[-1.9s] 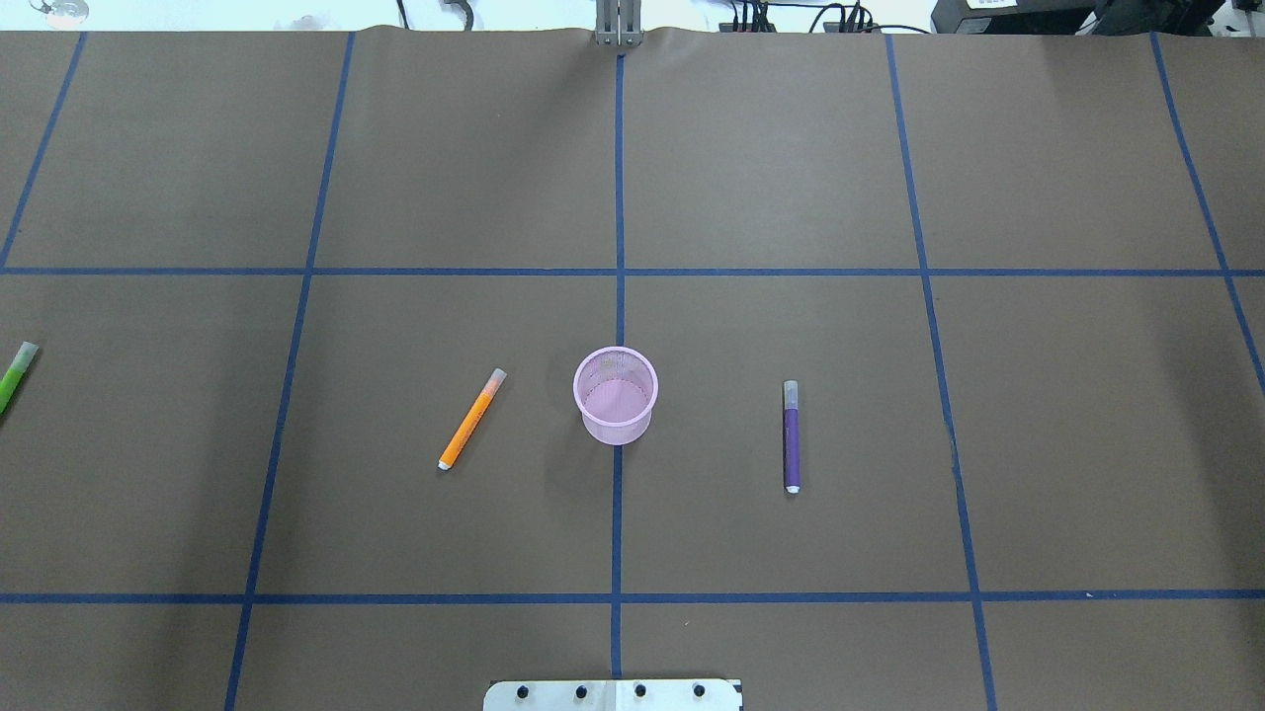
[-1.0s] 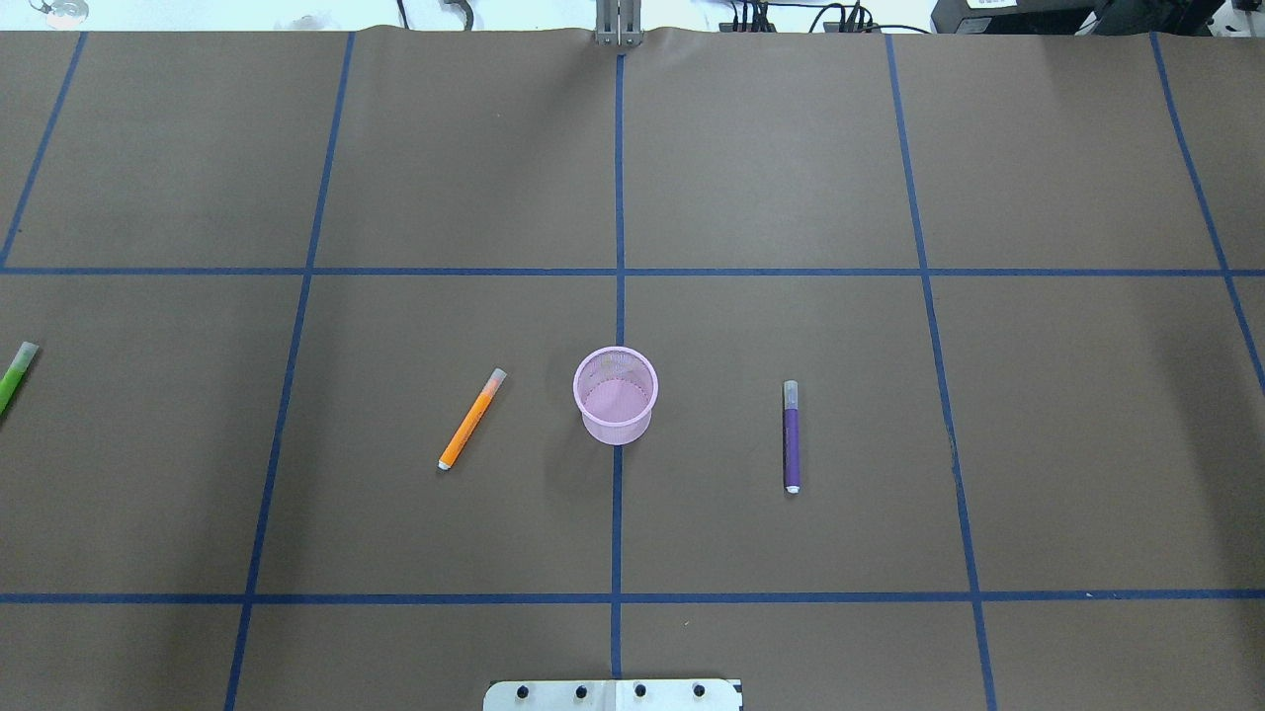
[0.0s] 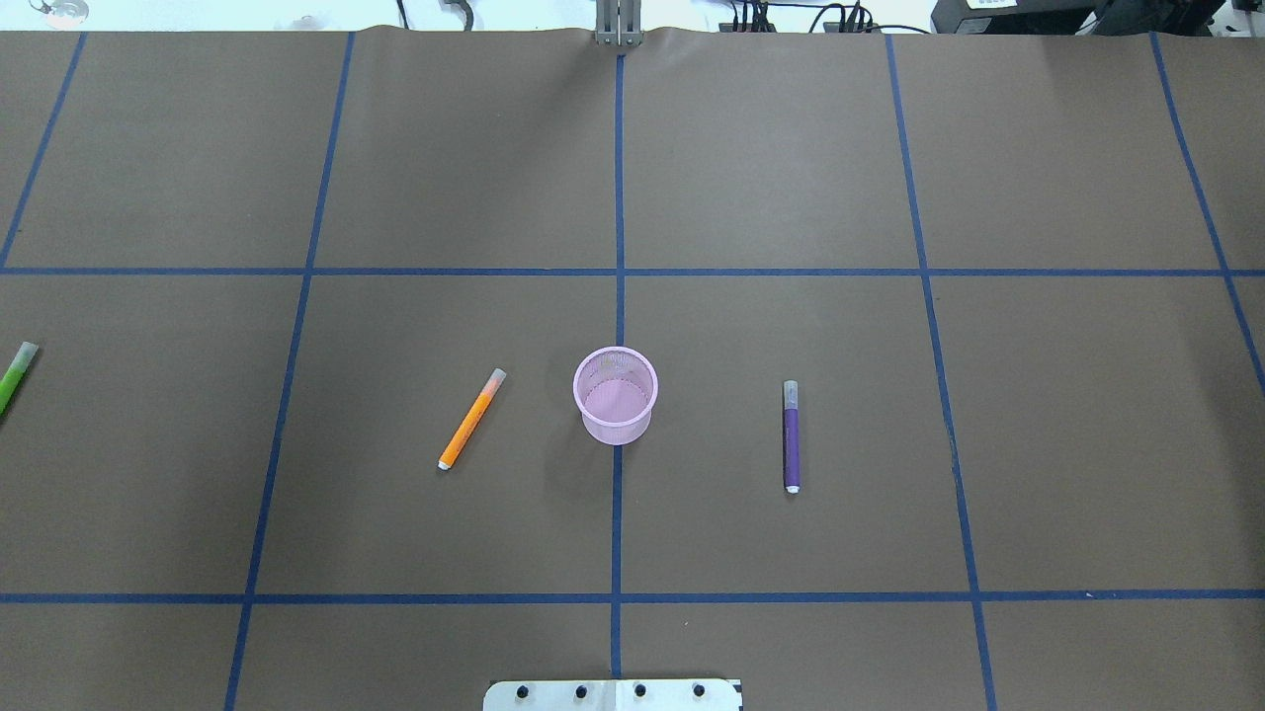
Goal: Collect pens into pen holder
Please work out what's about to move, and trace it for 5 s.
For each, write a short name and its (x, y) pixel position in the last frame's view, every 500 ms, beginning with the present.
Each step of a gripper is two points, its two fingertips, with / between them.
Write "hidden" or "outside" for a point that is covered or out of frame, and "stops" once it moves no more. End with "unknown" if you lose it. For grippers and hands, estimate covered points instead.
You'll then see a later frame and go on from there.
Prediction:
yellow marker: hidden hidden hidden hidden hidden hidden hidden hidden hidden (1241, 249) (1135, 203)
robot's right gripper: outside outside outside outside outside outside outside outside outside (1250, 258)/(1261, 253) (1140, 197)/(1149, 190)

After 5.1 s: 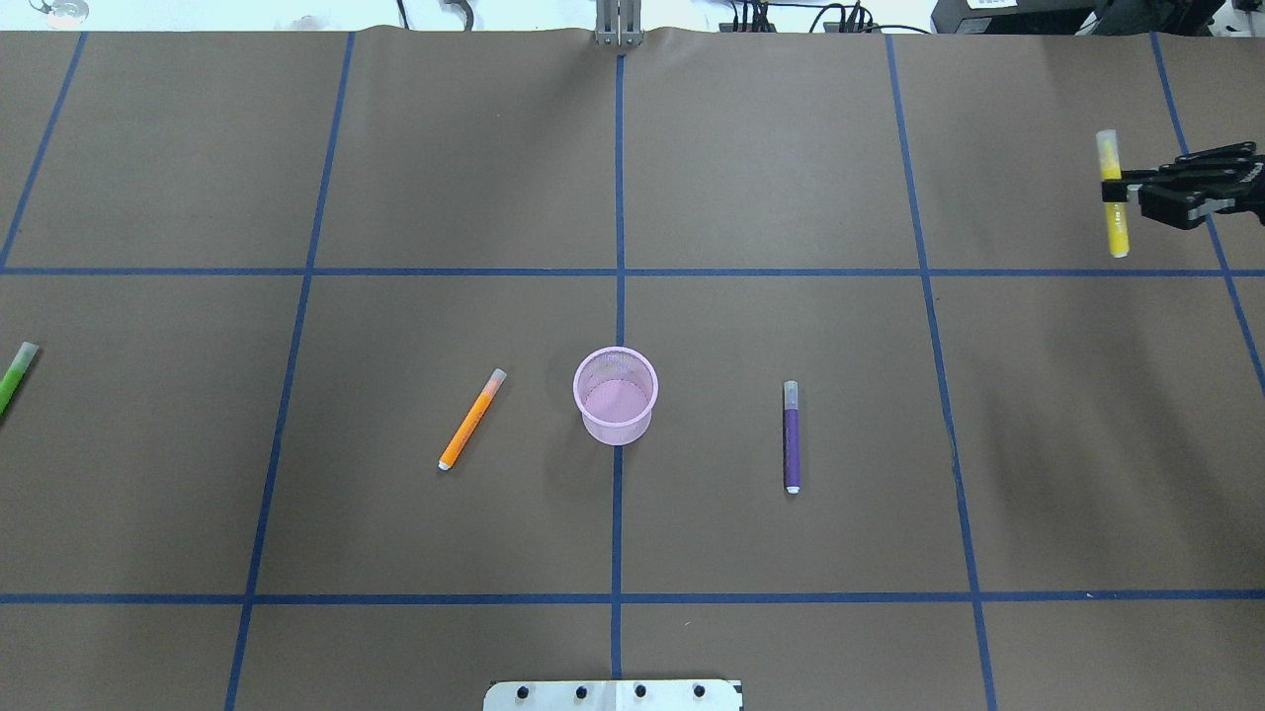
yellow marker: (1113, 194) (979, 209) (766, 257) (637, 303) (617, 357) (615, 381) stops
robot's left gripper: outside outside outside/(15, 233) outside/(16, 234) outside/(16, 235) outside/(15, 236) outside/(6, 252) outside outside outside/(8, 380) outside/(17, 388)
robot's right gripper: (1110, 190)/(1119, 183) (905, 198)/(914, 191) (716, 241)/(728, 235) (624, 290)/(638, 285) (602, 326)/(618, 319) (580, 323)/(656, 294) (638, 253)/(717, 235) (859, 157)/(939, 158) (1100, 104)/(1182, 88) (1244, 118)/outside (1261, 127)/outside

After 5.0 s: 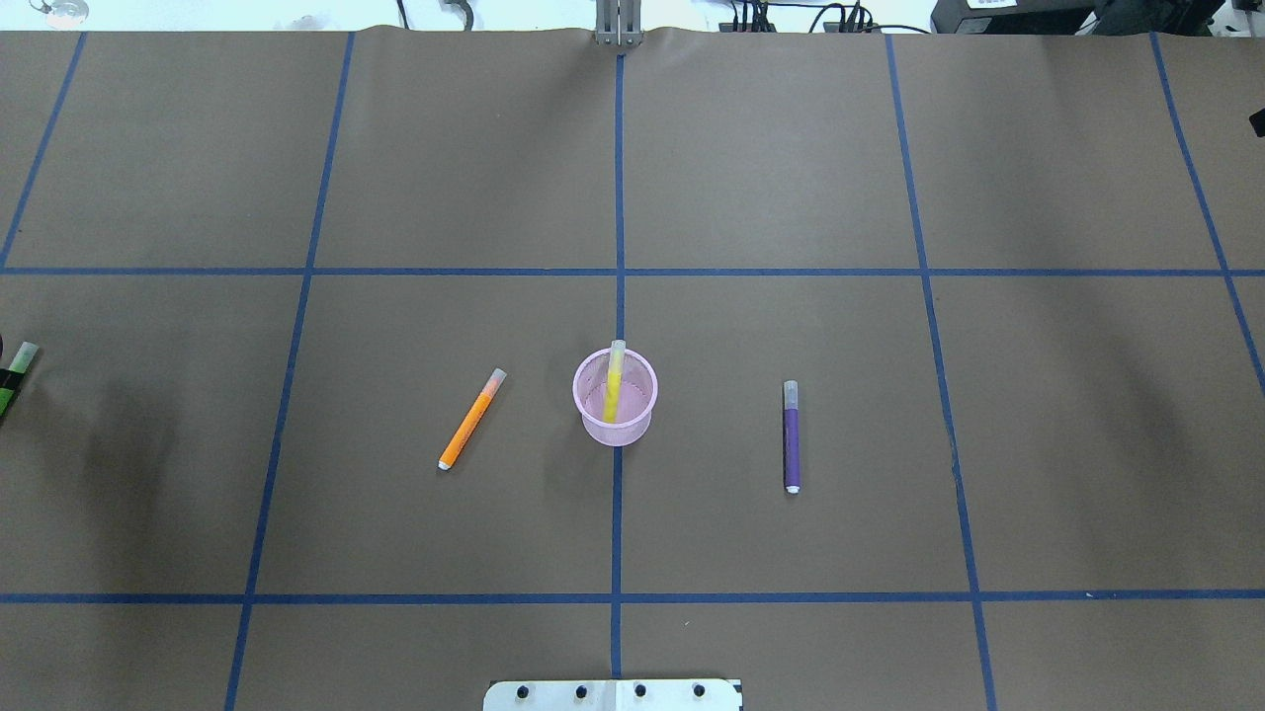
green marker: (10, 385) (10, 385) (11, 386) (22, 383) (114, 313) (287, 263) (491, 290) (610, 330) (623, 372) (627, 383) (629, 383)
robot's left gripper: outside/(18, 388) outside/(17, 388) (0, 385)/(26, 396) (18, 384)/(29, 389) (95, 311)/(104, 318) (295, 251)/(301, 260) (491, 265)/(498, 274) (621, 321)/(630, 330) (644, 329)/(655, 340) (620, 311)/(665, 357) (572, 319)/(624, 358)
robot's right gripper: (1261, 127)/outside (1263, 128)/outside outside outside outside outside outside outside outside (1263, 133)/outside (1217, 145)/outside

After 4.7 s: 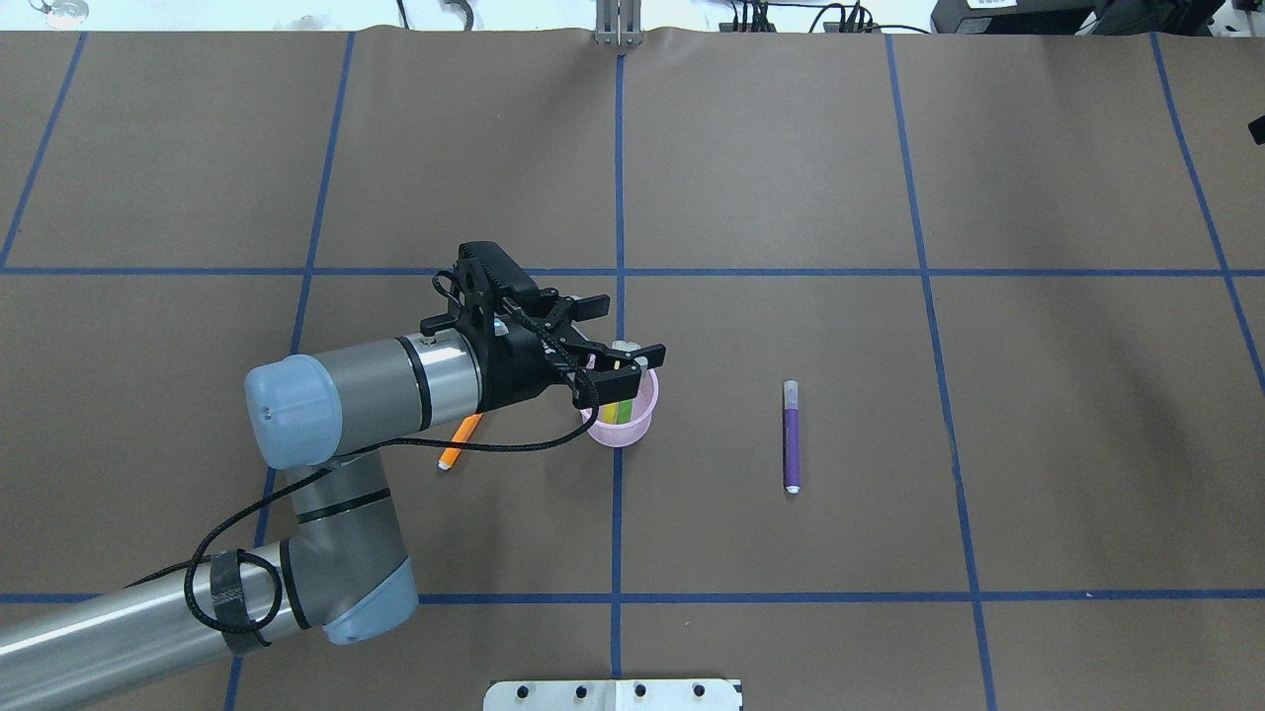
robot's left gripper: (610, 305)/(661, 351) (539, 331)/(594, 370) (459, 342)/(533, 378) (398, 303)/(477, 334) (389, 282)/(470, 311) (395, 277)/(476, 306) stops
robot's right gripper: (1259, 134)/outside (1180, 154)/(1258, 142) (1063, 194)/(1143, 194) (921, 271)/(1002, 282) (830, 361)/(907, 377) (793, 408)/(866, 419) (774, 422)/(836, 430) (779, 429)/(827, 434) (783, 431)/(817, 434) (785, 435)/(806, 437) (785, 429)/(800, 430)

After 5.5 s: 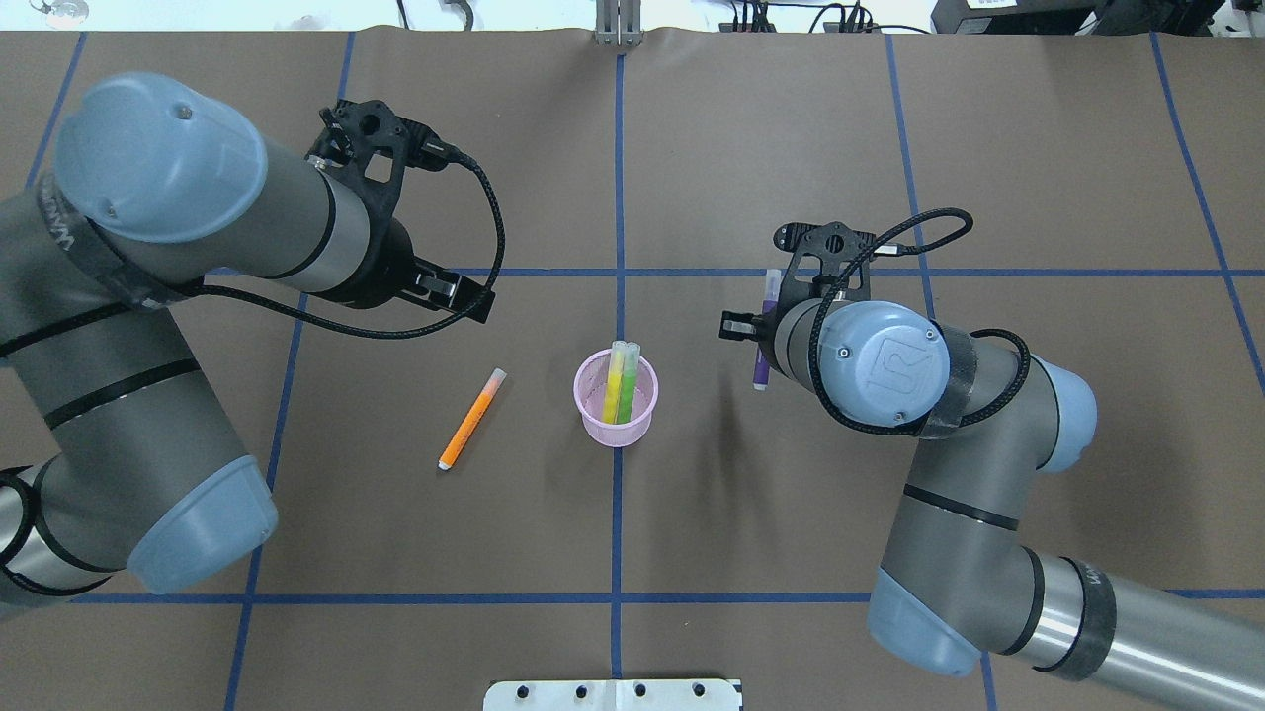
purple marker: (767, 330) (732, 312) (696, 298) (652, 326) (618, 347) (613, 352) (607, 348) (601, 363) (599, 387) stops
robot's left gripper: (396, 279)/(477, 308) (386, 268)/(462, 306) (364, 239)/(436, 283) (360, 236)/(431, 279) (359, 238)/(430, 280) (358, 238)/(430, 280) (357, 240)/(429, 282) (357, 241)/(428, 283) (354, 246)/(425, 287) (347, 267)/(417, 306) (400, 314)/(468, 340)
robot's right gripper: (759, 328)/(773, 330) (718, 271)/(734, 275) (680, 304)/(696, 307) (639, 318)/(655, 316) (602, 348)/(618, 341) (596, 353)/(611, 344) (593, 347)/(608, 339) (573, 351)/(602, 336) (556, 349)/(630, 314) (612, 266)/(687, 243) (748, 210)/(821, 204)

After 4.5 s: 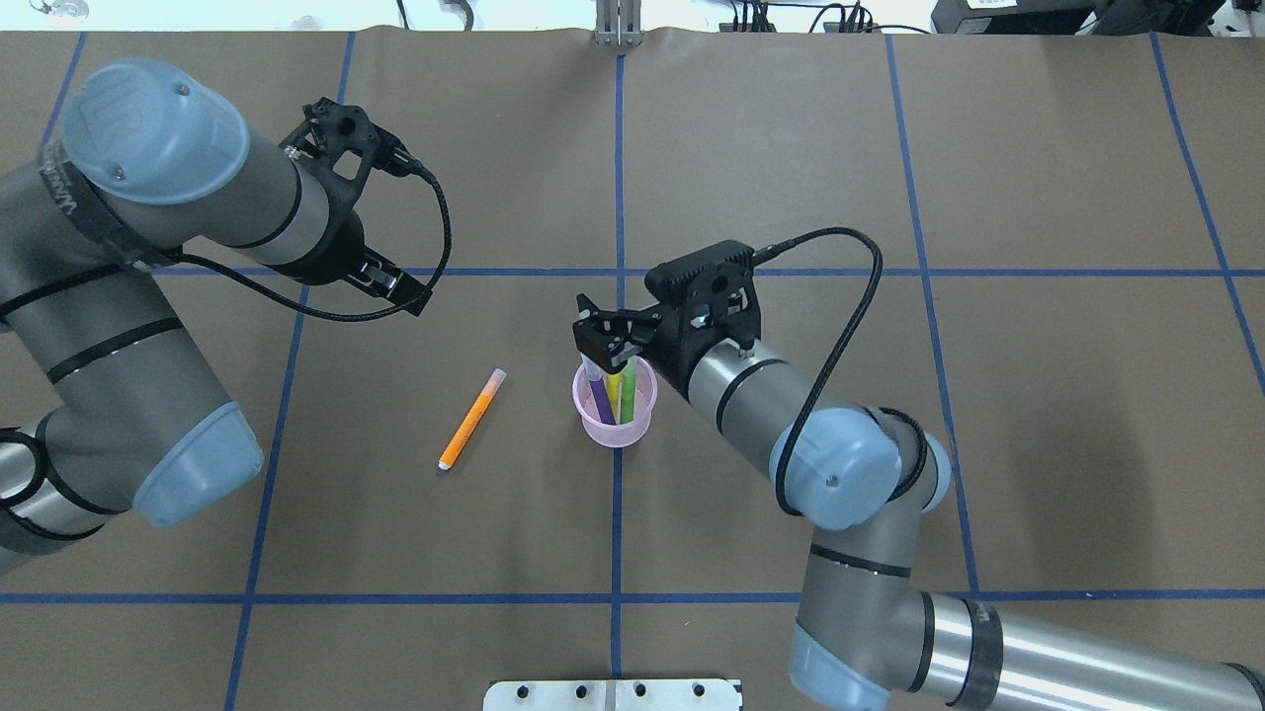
robot's left gripper: (351, 270)/(421, 308) (403, 318)/(471, 343) (429, 366)/(496, 388) (453, 397)/(505, 416) (461, 404)/(498, 418) stops
robot's right gripper: (622, 260)/(697, 238) (762, 205)/(835, 200) (900, 175)/(974, 173) (974, 169)/(1047, 164) (1003, 172)/(1076, 166) stops

